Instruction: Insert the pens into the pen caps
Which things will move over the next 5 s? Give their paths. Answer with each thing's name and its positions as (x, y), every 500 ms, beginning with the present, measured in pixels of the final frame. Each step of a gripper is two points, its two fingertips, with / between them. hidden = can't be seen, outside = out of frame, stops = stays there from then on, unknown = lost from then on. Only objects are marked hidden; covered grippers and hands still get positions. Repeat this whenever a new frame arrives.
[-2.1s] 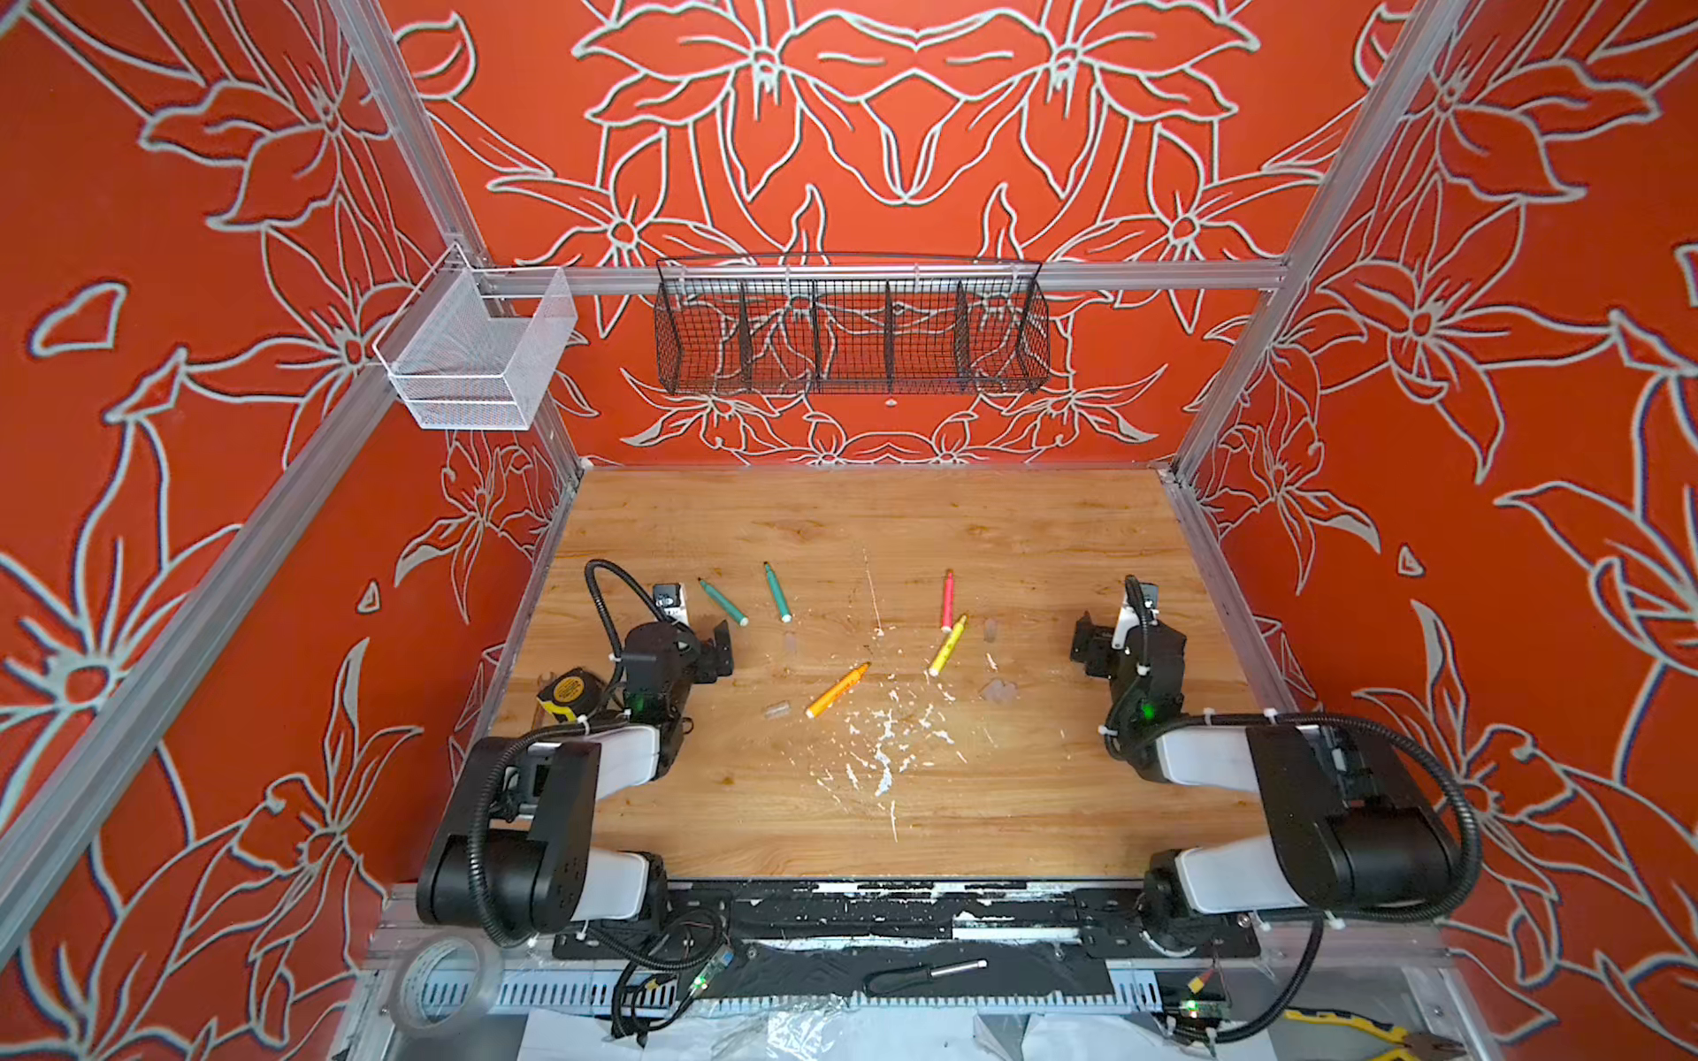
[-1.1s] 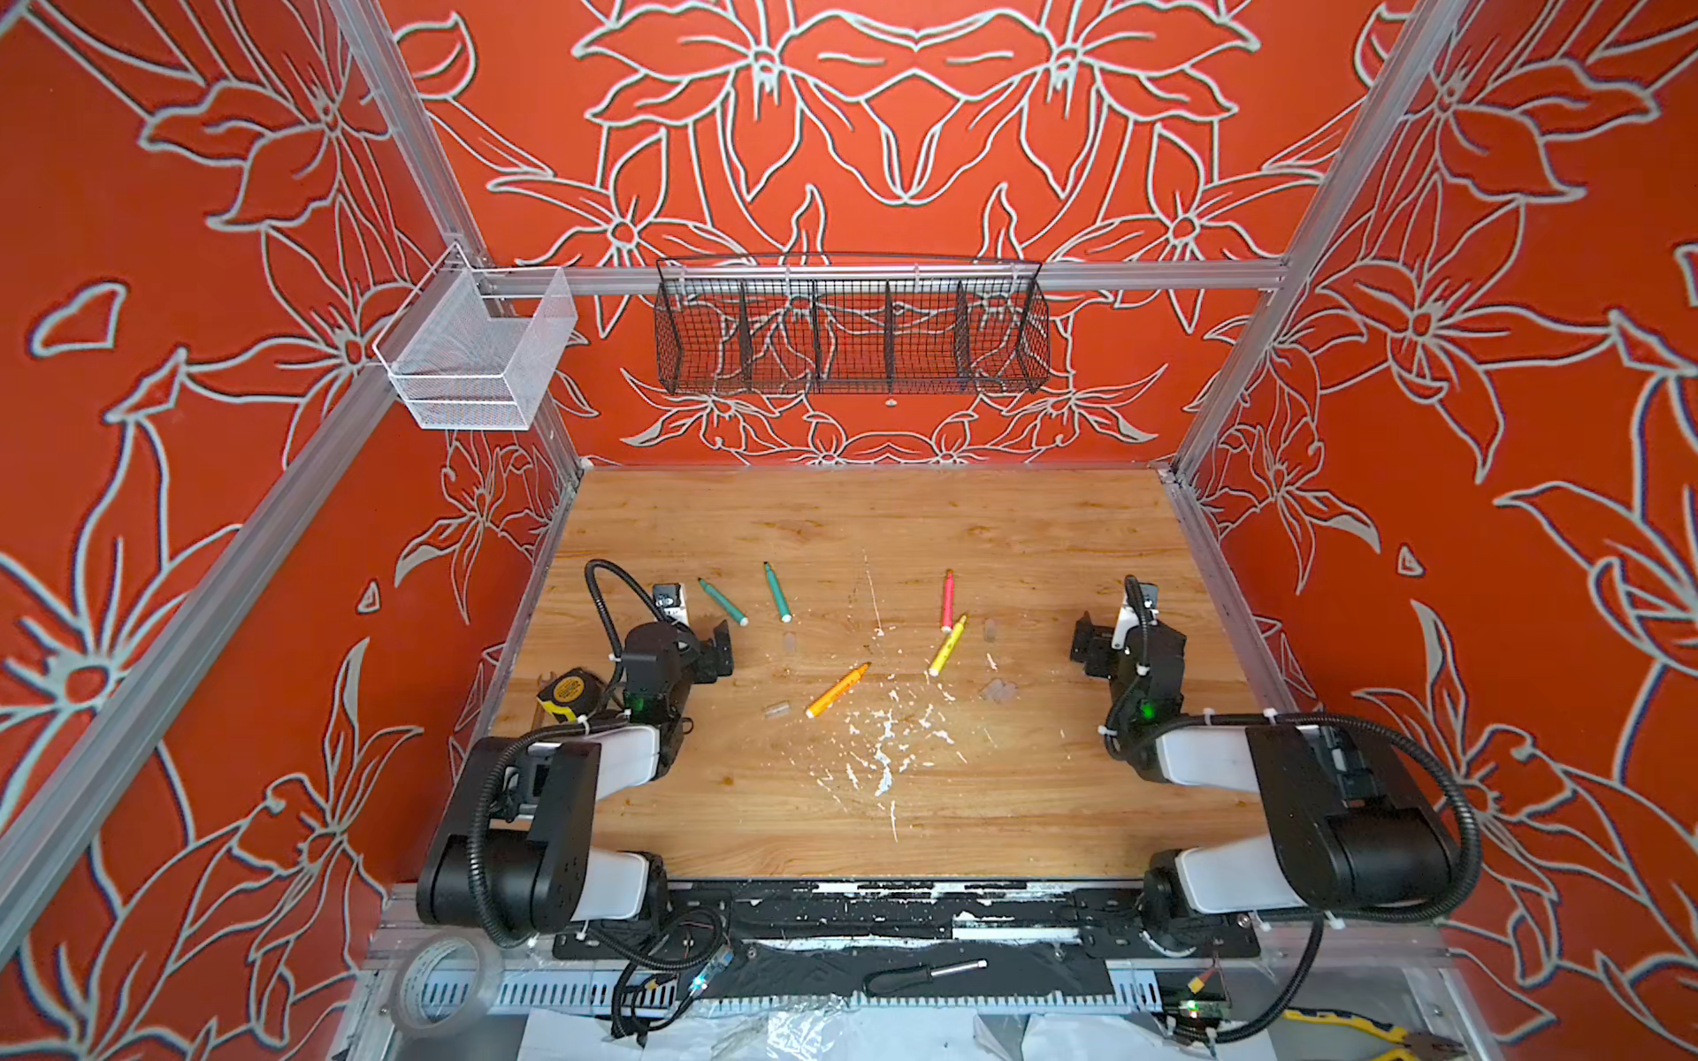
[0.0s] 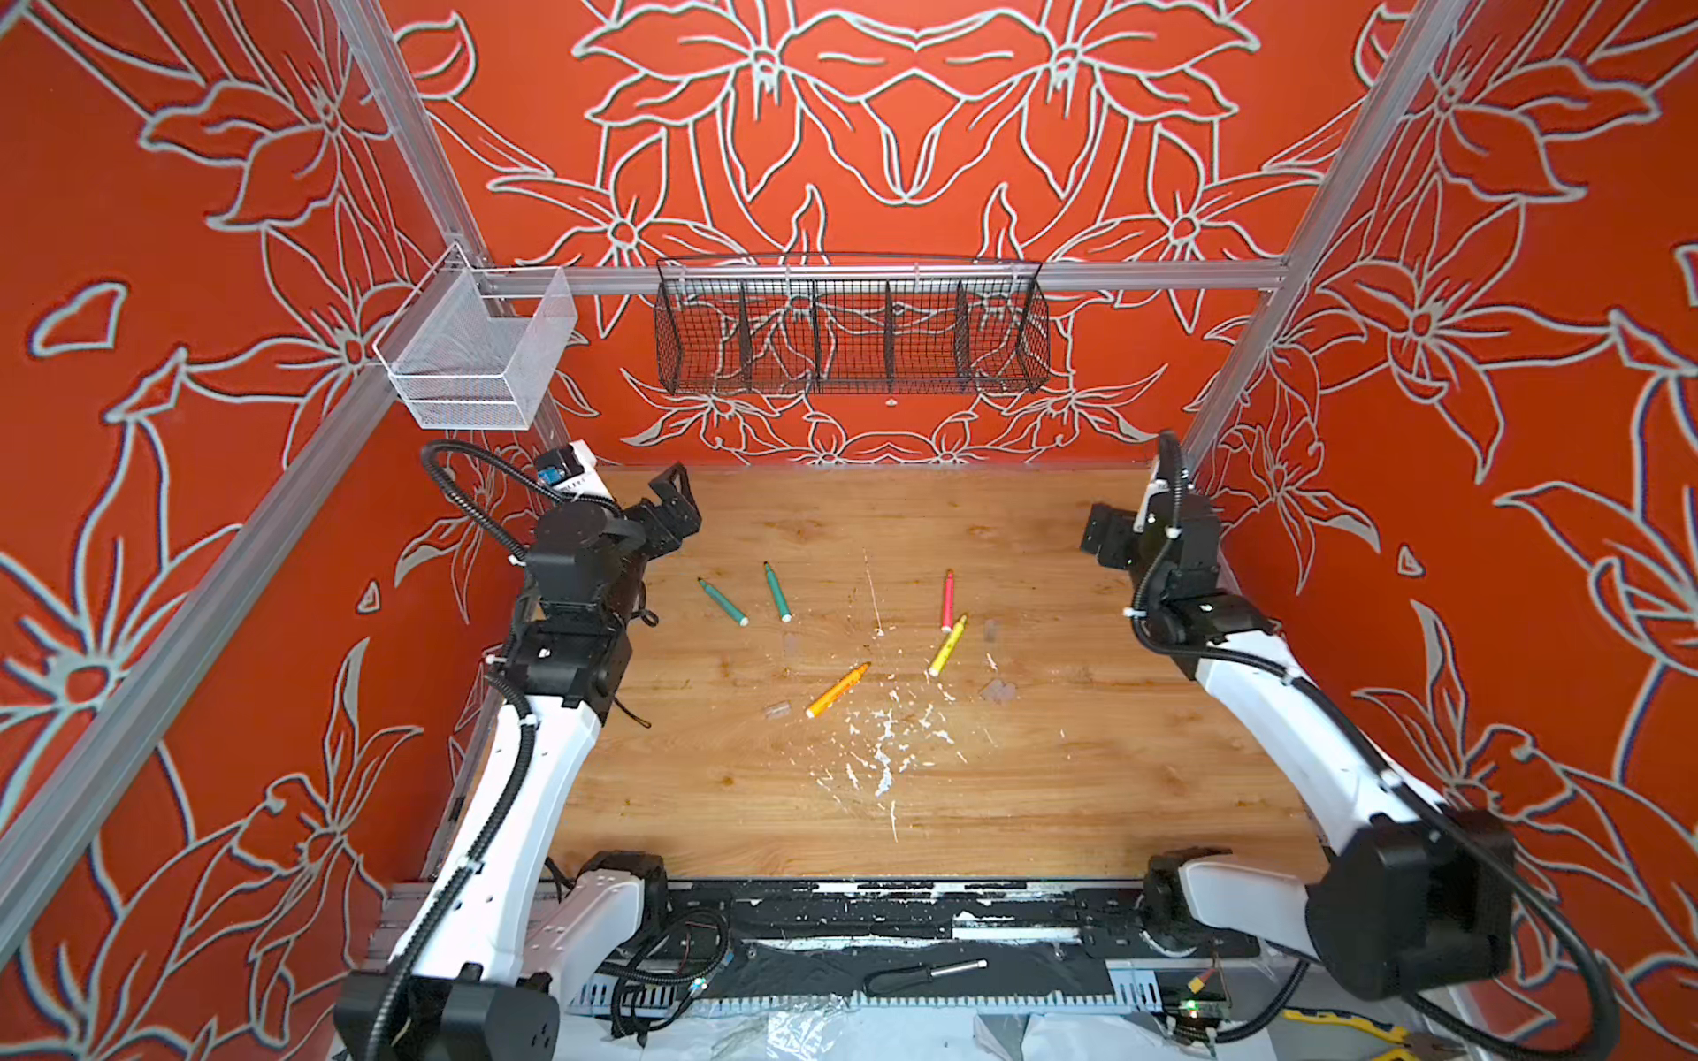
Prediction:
left gripper: (682, 469)/(658, 483) (735, 459)/(711, 464) (816, 510)/(794, 498) (822, 537)/(801, 519) (826, 540)/(804, 520) (830, 541)/(807, 520) (833, 543)/(809, 522) (834, 544)/(810, 523) (837, 546)/(813, 523) (843, 546)/(818, 523) (886, 572)/(855, 545)
right gripper: (1085, 528)/(1098, 507) (1072, 589)/(1085, 562) (1009, 622)/(1024, 604) (954, 628)/(974, 630) (947, 634)/(971, 636) (945, 639)/(971, 642) (951, 635)/(969, 637) (953, 635)/(969, 637) (955, 637)/(971, 639) (955, 633)/(971, 636) (956, 613)/(972, 615)

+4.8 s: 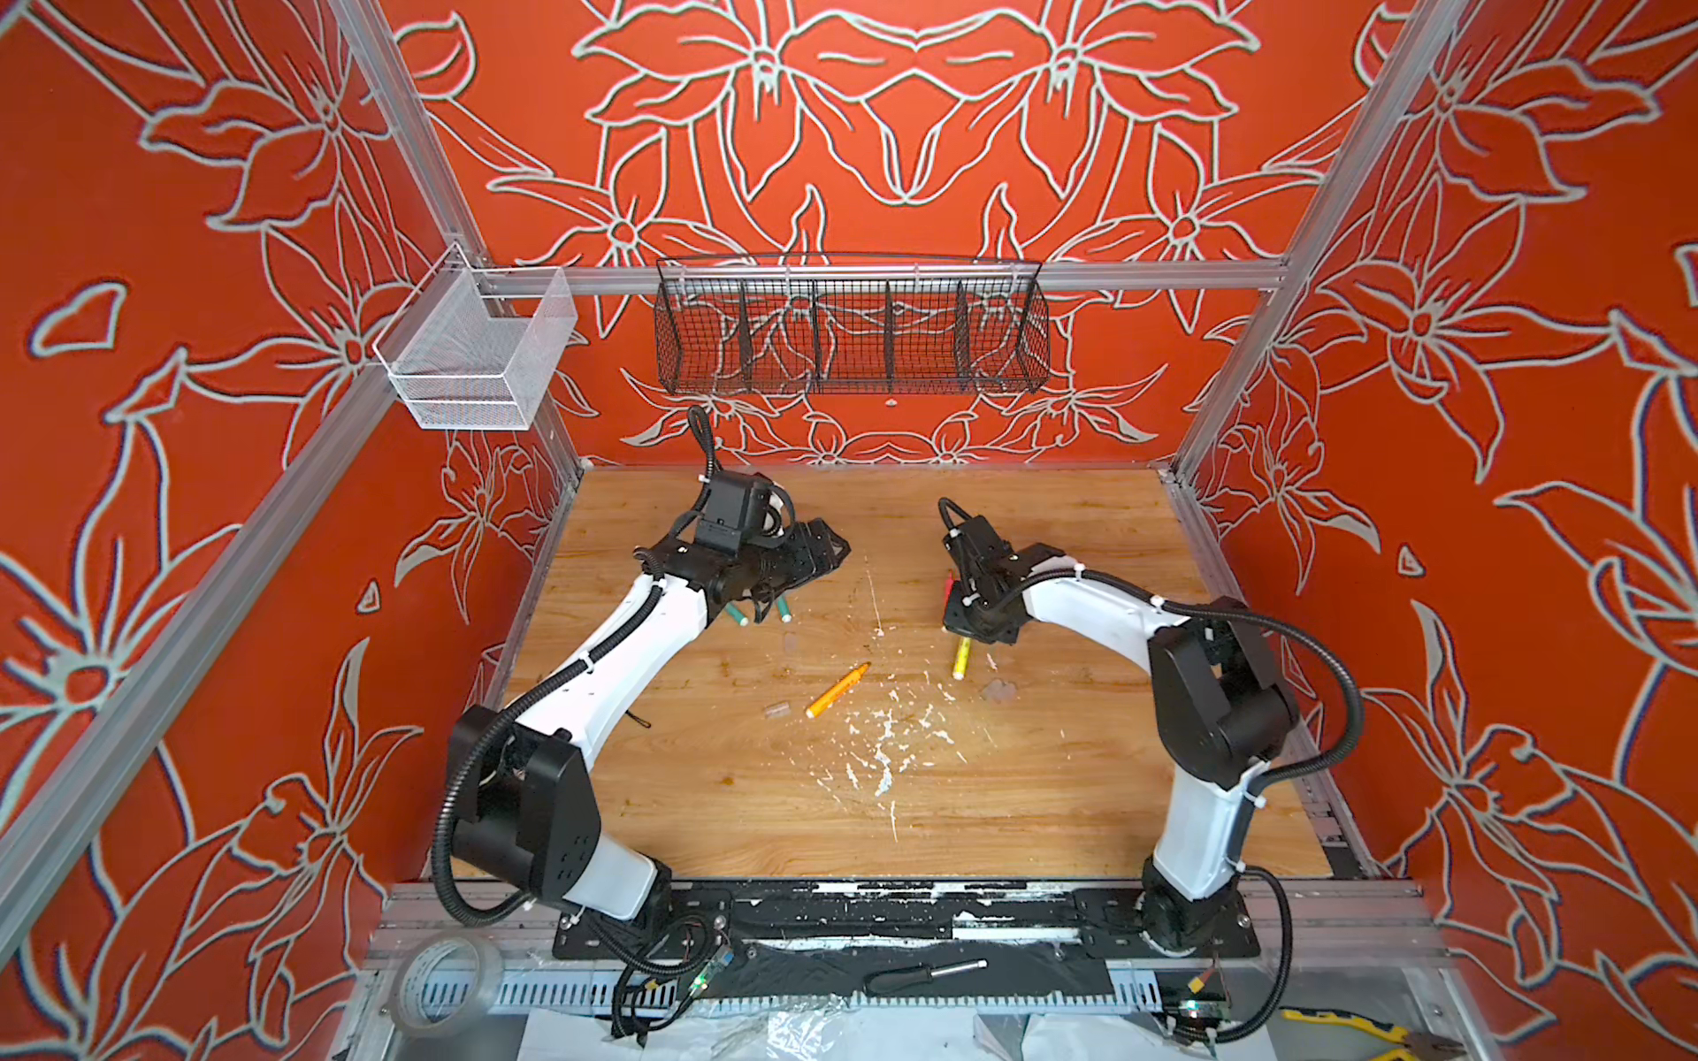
yellow pen: (963, 647) (963, 610) (954, 614) (946, 617) (943, 612) (929, 583) (922, 567) (929, 607) (915, 589) stops
left gripper: (849, 546)/(823, 523) (942, 610)/(905, 578) (963, 623)/(926, 595) (960, 620)/(929, 597) (958, 619)/(933, 601) (943, 602)/(921, 588) (928, 595)/(907, 584) (929, 631)/(907, 621) (915, 613)/(897, 605) stops
right gripper: (955, 629)/(971, 631) (958, 589)/(974, 592) (949, 592)/(965, 595) (944, 590)/(961, 596) (941, 584)/(962, 595) (965, 565)/(985, 591) (1007, 580)/(1024, 605) (987, 615)/(1006, 629) (982, 629)/(1003, 642) (992, 653)/(1014, 663) (998, 668)/(1020, 679)

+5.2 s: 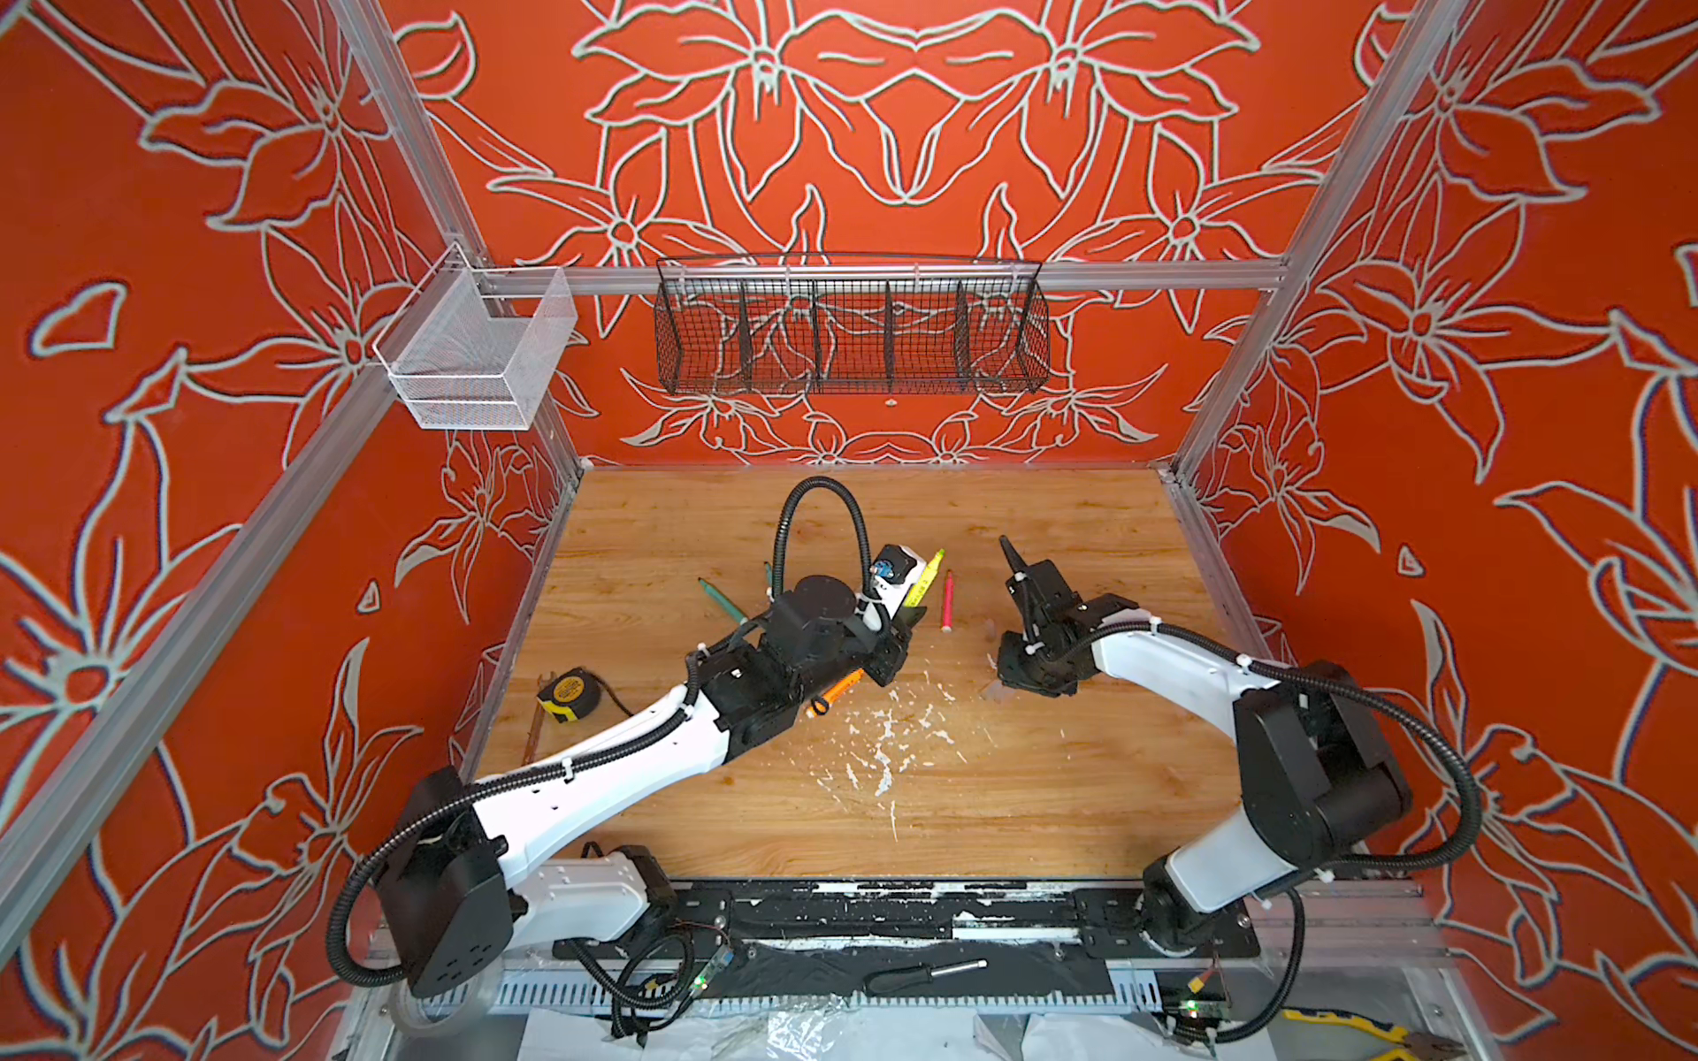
yellow pen: (921, 586) (921, 586) (921, 586) (923, 589) (927, 593) (937, 605) stops
clear pen cap: (990, 629) hidden hidden hidden hidden (984, 534) (965, 543) (964, 554) (961, 569) stops
left gripper: (921, 610)/(902, 602) (921, 610)/(902, 602) (921, 613)/(902, 602) (923, 615)/(905, 605) (931, 620)/(911, 612) (945, 632)/(921, 624) stops
right gripper: (1000, 674)/(1022, 684) (982, 633)/(1004, 645) (968, 623)/(995, 631) (976, 623)/(992, 629) (987, 580)/(994, 591) (984, 526)/(987, 539) (963, 532)/(968, 545) (963, 544)/(968, 557) (961, 559)/(966, 572) (956, 565)/(964, 580) (956, 574)/(967, 593)

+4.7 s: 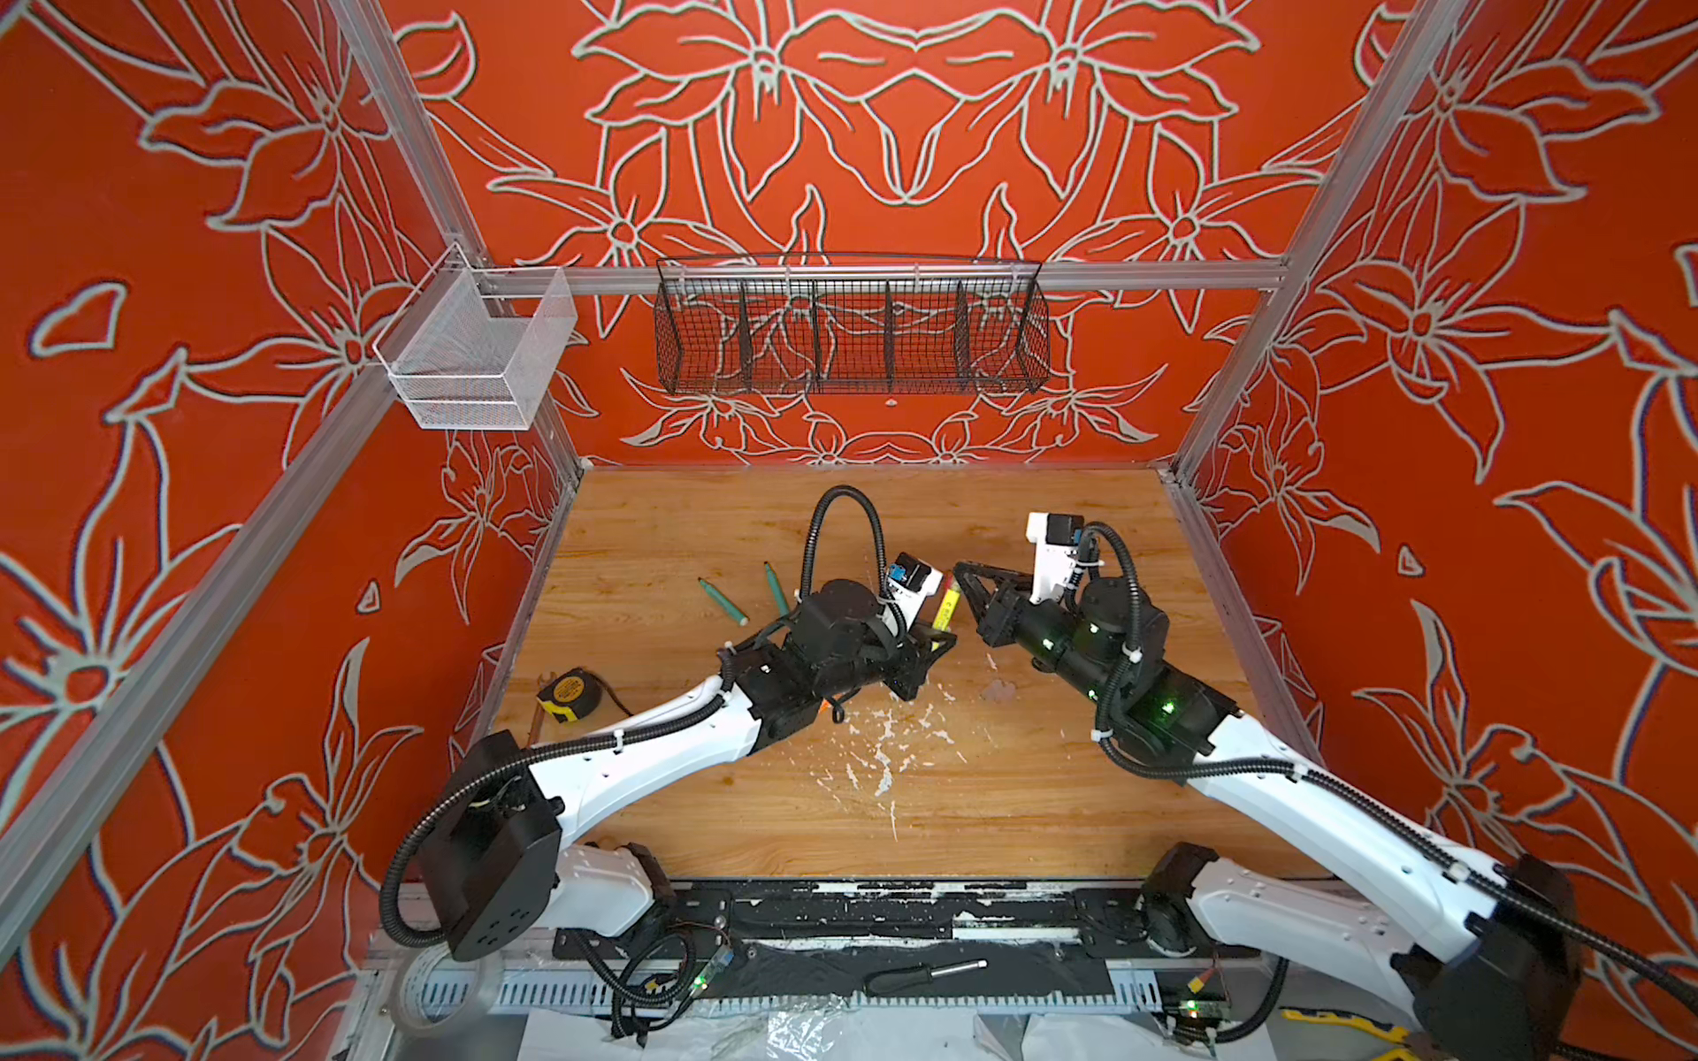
left gripper: (955, 639)/(929, 631) (951, 630)/(924, 622) (943, 629)/(919, 621) (938, 629)/(916, 619) (937, 629)/(913, 620) (939, 629)/(914, 619) (942, 629)/(916, 617) (946, 627)/(920, 614) (953, 622)/(927, 609) stops
right gripper: (955, 568)/(963, 581) (957, 579)/(970, 603) (994, 579)/(1011, 618) (990, 542)/(1011, 587) (951, 531)/(972, 568) (943, 535)/(964, 567) (946, 542)/(965, 570) stops

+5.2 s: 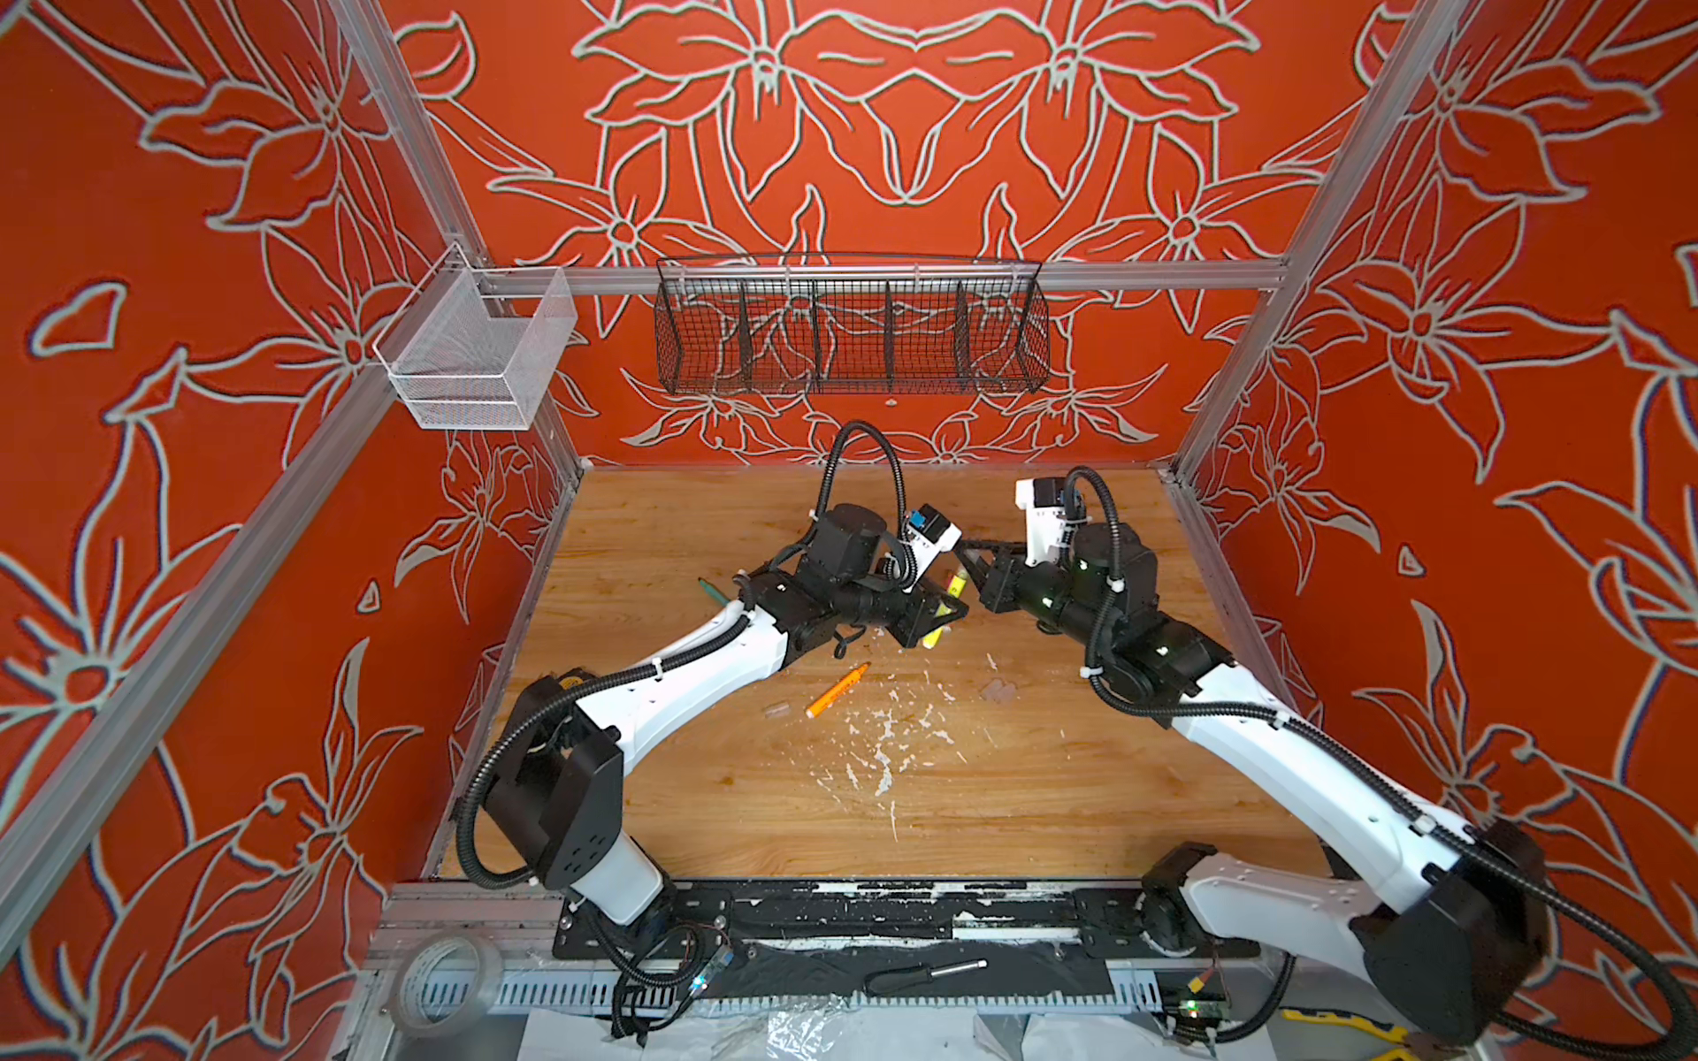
yellow pen: (945, 607) (942, 576) (917, 543) (913, 541) (913, 536) (973, 522) (996, 568) (1020, 613) (1029, 631) stops
clear pen cap: (963, 570) (955, 536) (923, 496) (918, 493) (923, 488) (986, 475) (1002, 528) (1018, 581) (1024, 602) stops
left gripper: (966, 610)/(937, 594) (963, 570)/(937, 557) (938, 540)/(912, 535) (932, 543)/(905, 536) (934, 551)/(900, 536) (920, 566)/(876, 543) (906, 561)/(869, 548) (892, 556)/(862, 552) (886, 554)/(860, 554) (881, 551)/(854, 553) (867, 543)/(842, 548)
right gripper: (958, 544)/(971, 576) (947, 512)/(966, 549) (942, 519)/(968, 564) (910, 512)/(934, 545) (910, 509)/(929, 534) (972, 488)/(987, 504) (990, 534)/(1007, 544) (1007, 581)/(1027, 584) (1011, 599)/(1039, 599) (970, 573)/(999, 575) (936, 579)/(967, 582)

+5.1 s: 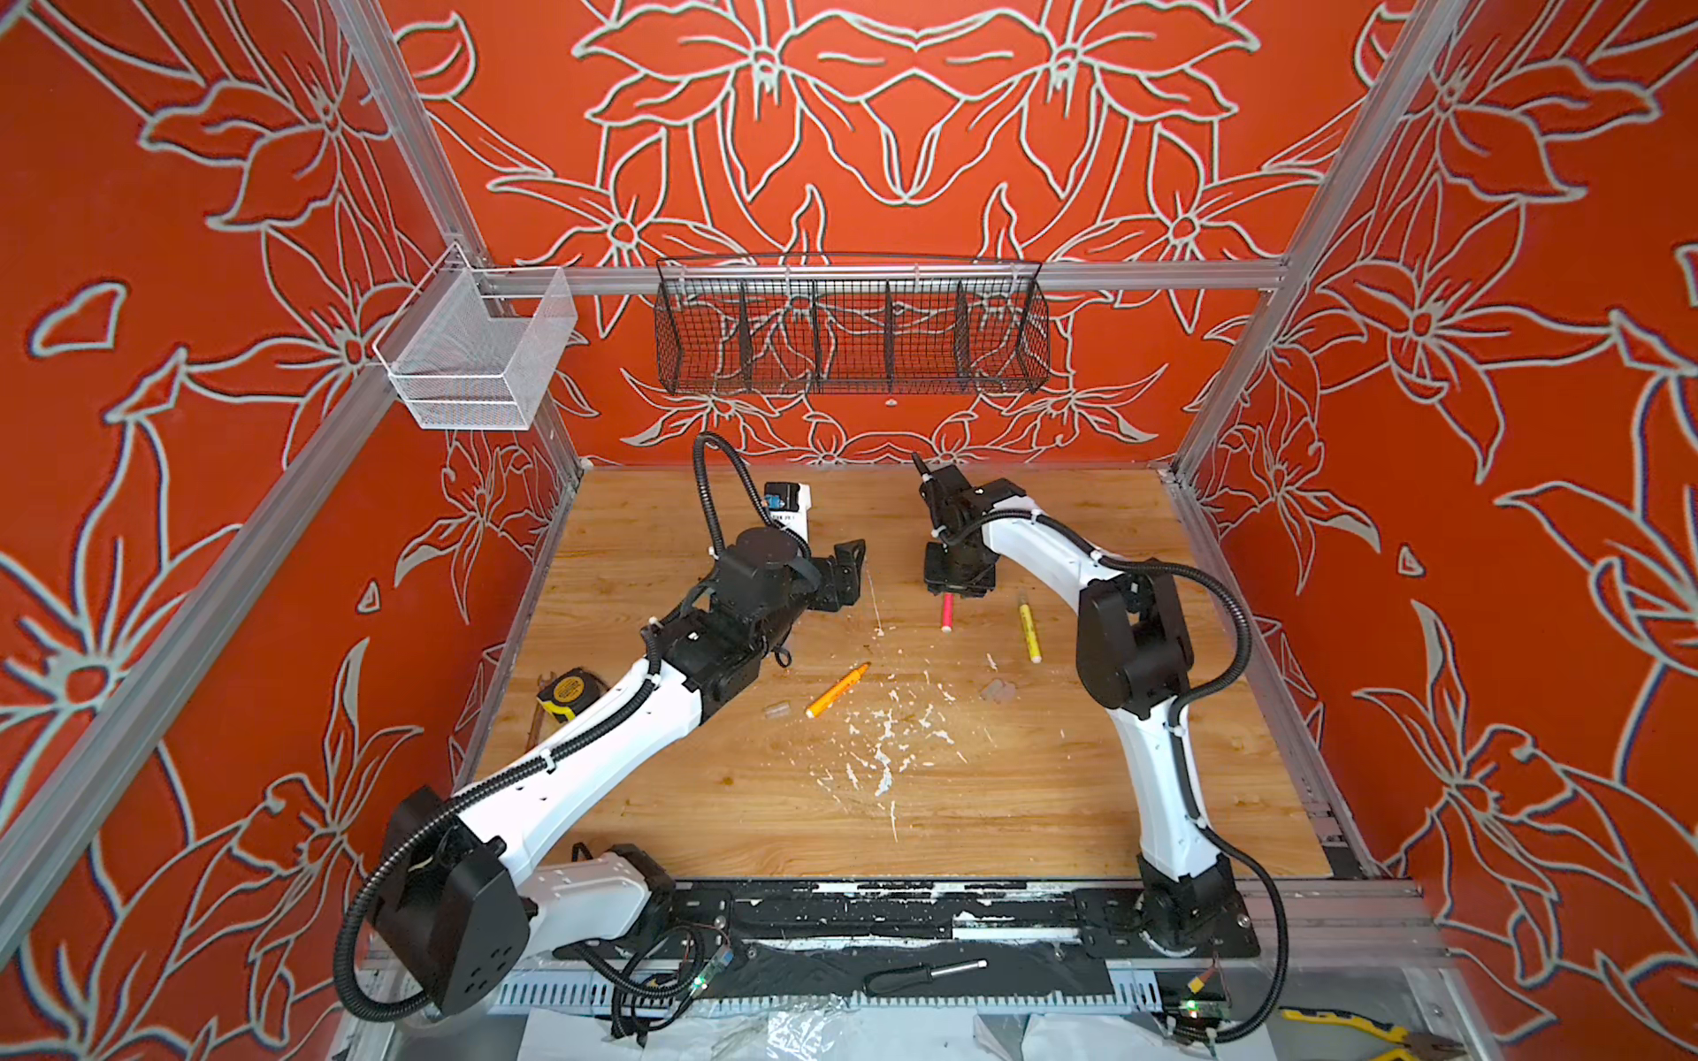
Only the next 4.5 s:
pink pen: (947, 599) (949, 601) (951, 603) (953, 591) (943, 568) (928, 563) (912, 558) (901, 554) (900, 554) (916, 593)
left gripper: (862, 541)/(838, 546) (861, 547)/(838, 549) (861, 552)/(839, 552) (888, 564)/(855, 562) (918, 583)/(874, 572) (918, 581)/(878, 570) (918, 579)/(881, 569) (917, 579)/(883, 568) (913, 581)/(883, 570) (925, 617)/(898, 608)
right gripper: (931, 586)/(963, 589) (935, 586)/(960, 589) (940, 586)/(959, 589) (945, 572)/(962, 576) (939, 550)/(955, 557) (924, 546)/(941, 556) (908, 541)/(926, 555) (926, 548)/(943, 568) (992, 573)/(1006, 601) (1012, 657)/(1032, 673)

